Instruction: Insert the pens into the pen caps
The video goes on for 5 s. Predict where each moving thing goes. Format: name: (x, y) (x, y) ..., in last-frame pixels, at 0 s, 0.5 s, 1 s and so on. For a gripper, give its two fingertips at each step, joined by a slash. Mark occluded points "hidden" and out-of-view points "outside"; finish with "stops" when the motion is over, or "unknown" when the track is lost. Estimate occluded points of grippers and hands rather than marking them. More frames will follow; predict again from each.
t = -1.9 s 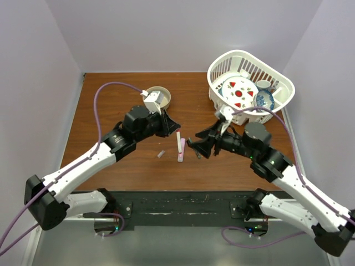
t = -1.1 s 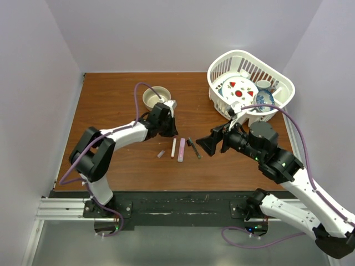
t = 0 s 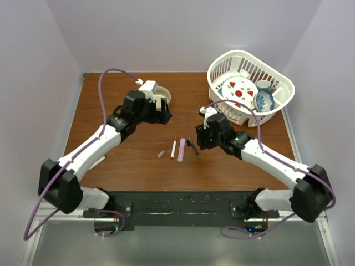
dark green pen: (194, 148) (194, 148) (194, 148) (194, 148) (192, 147) (181, 143) (180, 142) (181, 141) (188, 136) (194, 134) (196, 133)
robot's left gripper: (154, 113)/(171, 115) (147, 123)/(164, 128) (144, 124)/(162, 129) (148, 126)/(163, 129) (164, 132)/(174, 133) (176, 133)/(182, 132) (183, 133)/(184, 133) (180, 131)/(185, 131) (171, 126)/(171, 126) (166, 148)/(166, 148) (160, 153)/(160, 153)
robot's right gripper: (198, 142)/(205, 139) (197, 149)/(202, 147) (194, 150)/(198, 148) (195, 150)/(197, 149) (193, 148)/(193, 148) (181, 143)/(181, 143) (178, 147)/(182, 146) (178, 149)/(178, 149) (187, 146)/(188, 146) (192, 143)/(193, 143) (194, 142)/(195, 142)

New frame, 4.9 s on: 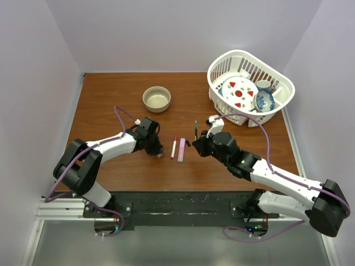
dark green pen: (196, 133) (197, 134) (198, 134) (200, 133) (201, 132) (204, 132) (207, 131) (211, 130) (212, 130) (212, 130) (210, 132)
clear pen cap: (161, 154) (154, 150) (152, 150) (153, 150) hidden (155, 145) (155, 145) (155, 145) (156, 147) stops
robot's left gripper: (162, 151)/(162, 151) (155, 150)/(155, 150) (145, 143)/(145, 143) (148, 153)/(148, 153) (156, 146)/(156, 146) (155, 134)/(160, 135) (155, 136)/(160, 141) (153, 140)/(158, 146) (156, 146)/(157, 147) (156, 145)/(161, 150) (158, 145)/(159, 146)
robot's right gripper: (194, 143)/(194, 142) (196, 143)/(196, 143) (197, 144)/(197, 144) (198, 143)/(198, 142) (199, 142)/(199, 142) (201, 141)/(201, 141) (203, 141)/(203, 141) (207, 139)/(208, 139) stops

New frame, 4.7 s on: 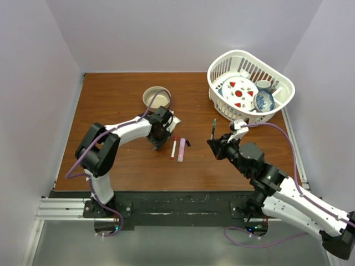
dark green pen: (213, 130) (207, 134) (200, 138) (186, 142) (179, 142) (177, 140) (176, 140) (176, 140) (175, 140) (174, 139) (173, 136)
clear pen cap: (156, 148) (156, 148) (158, 146) (167, 133) (173, 125) (175, 123) (175, 123) (175, 122) (174, 123) (173, 124) (171, 123)
robot's left gripper: (157, 145)/(160, 148) (158, 145)/(159, 146) (158, 143)/(159, 144) (168, 126)/(170, 126) (173, 121)/(175, 121) stops
robot's right gripper: (209, 140)/(209, 140) (209, 140)/(209, 140) (197, 149)/(197, 149) (182, 153)/(183, 153) (175, 152)/(175, 152) (174, 152)/(174, 152) (174, 152)/(174, 152) (173, 153)/(173, 152) (173, 153)/(173, 153) (172, 150)/(172, 150) (172, 145)/(173, 145)

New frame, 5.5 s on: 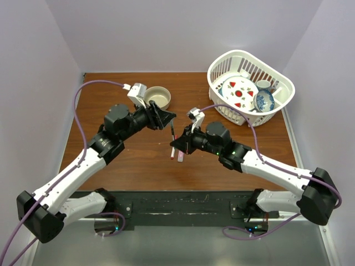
dark green pen: (173, 133) (173, 134) (171, 133) (172, 133) (168, 135) (163, 142) (163, 148) stops
clear pen cap: (171, 120) (171, 121) (169, 120) (169, 121) (167, 123) (164, 130) (165, 137) stops
robot's left gripper: (167, 112)/(175, 114) (171, 113)/(173, 114) (170, 119)/(171, 119) (170, 116)/(170, 116) (171, 116)/(172, 116) (166, 126)/(167, 126) (164, 133)/(168, 133) (135, 130)/(144, 126) (88, 164)/(93, 153) (90, 169)/(92, 157) (92, 172)/(93, 166)
robot's right gripper: (171, 143)/(172, 142) (170, 143)/(170, 143) (171, 143)/(172, 143) (172, 139)/(172, 139) (179, 141)/(184, 138) (187, 154)/(196, 148) (190, 153)/(200, 147) (191, 153)/(201, 147) (187, 152)/(197, 146) (186, 146)/(196, 141) (187, 146)/(197, 141)

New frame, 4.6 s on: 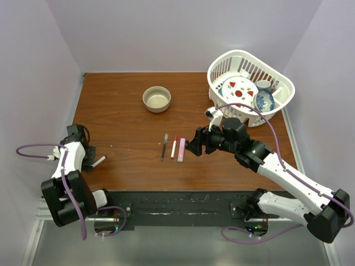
white marker with black tip: (97, 163) (97, 166) (104, 164) (141, 150) (164, 146) (172, 143) (174, 143) (175, 142) (175, 141) (168, 131) (154, 120)
robot's left gripper: (90, 169)/(92, 158) (92, 171)/(93, 167) (98, 162)/(98, 162) (141, 144)/(141, 144) (168, 140)/(168, 140) (175, 137)/(175, 137) (175, 136)/(175, 136) (175, 140)/(177, 142) (177, 144)/(178, 145) (175, 141)/(175, 141) (153, 120)/(153, 120)
robot's right gripper: (186, 147)/(196, 141) (187, 146)/(197, 141) (187, 145)/(197, 140) (189, 137)/(201, 135) (180, 128)/(191, 128) (173, 127)/(181, 127) (173, 131)/(173, 131) (174, 129)/(175, 129) (174, 128)/(174, 128) (176, 130)/(183, 129) (189, 140)/(190, 140)

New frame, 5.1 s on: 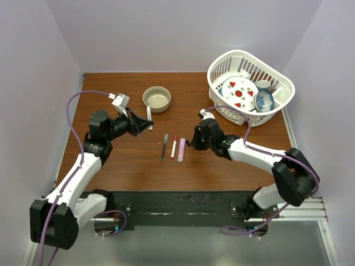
small black pen cap: (188, 143) (188, 143) hidden (191, 141) (191, 141) (191, 141) hidden (198, 150) hidden hidden hidden
robot's right gripper: (191, 144)/(191, 144) (188, 146)/(188, 146) (187, 140)/(187, 140) (191, 134)/(192, 134) (188, 131)/(189, 131) (189, 138)/(189, 138) (193, 141)/(193, 141) (197, 146)/(198, 146) (191, 147)/(196, 143) (196, 152)/(199, 147) (196, 151)/(199, 147)

